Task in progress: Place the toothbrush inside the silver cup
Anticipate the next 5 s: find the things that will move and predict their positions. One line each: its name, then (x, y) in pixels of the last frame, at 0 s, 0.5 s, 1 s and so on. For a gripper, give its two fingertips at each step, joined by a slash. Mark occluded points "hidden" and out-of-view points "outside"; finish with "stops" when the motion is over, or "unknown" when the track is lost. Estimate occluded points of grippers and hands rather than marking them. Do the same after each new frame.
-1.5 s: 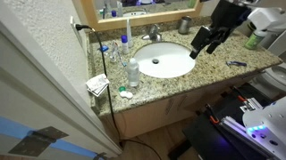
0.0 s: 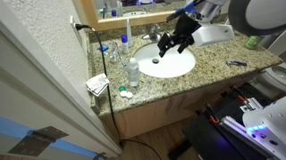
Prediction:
black robot gripper: (161, 56)/(180, 53) (151, 54)/(169, 51) (140, 52)/(158, 50) (133, 52)/(150, 50) (127, 55)/(144, 53) (122, 58)/(138, 55) (120, 56)/(136, 54) (119, 53)/(134, 52) (119, 53)/(133, 52) (118, 58)/(132, 56) (118, 61)/(131, 59)

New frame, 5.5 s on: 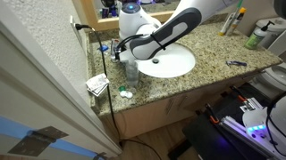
white toothpaste tube: (114, 50) (114, 50) (114, 50) (114, 51) (122, 55) (128, 58) stops
black robot gripper: (118, 61)/(130, 59) (121, 61)/(125, 60) (122, 59)/(124, 59) (121, 50)/(123, 50) outside outside outside outside outside outside outside

